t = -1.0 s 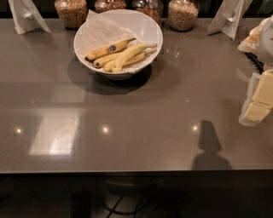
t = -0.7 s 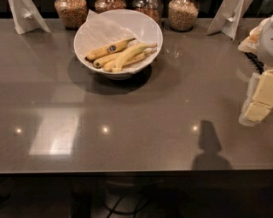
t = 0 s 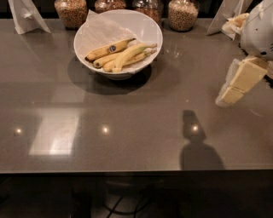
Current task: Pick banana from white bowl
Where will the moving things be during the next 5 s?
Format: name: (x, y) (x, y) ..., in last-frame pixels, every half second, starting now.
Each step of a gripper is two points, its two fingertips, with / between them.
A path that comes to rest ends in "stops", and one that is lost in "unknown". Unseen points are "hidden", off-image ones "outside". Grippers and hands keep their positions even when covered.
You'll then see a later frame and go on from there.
robot gripper: (221, 103)/(224, 29) (204, 91)/(207, 19) (187, 80)/(191, 9) (171, 70)/(173, 2) (157, 64)/(154, 0) (152, 62)/(147, 9) (147, 61)/(140, 18) (143, 60)/(135, 26) (142, 62)/(134, 31) (138, 58)/(132, 32) (134, 56)/(129, 34)

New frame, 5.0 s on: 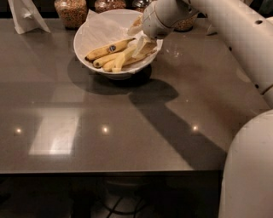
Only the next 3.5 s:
pale yellow curved banana: (131, 53) (131, 53) (131, 53) (131, 53) (131, 53) (131, 49) (132, 45) (135, 41)
robot gripper: (134, 56)/(129, 34) (134, 58)/(129, 37) (135, 61)/(129, 43) (136, 62)/(129, 45) (137, 60)/(130, 45) (139, 54)/(136, 41) (142, 48)/(138, 34) (147, 43)/(144, 28)

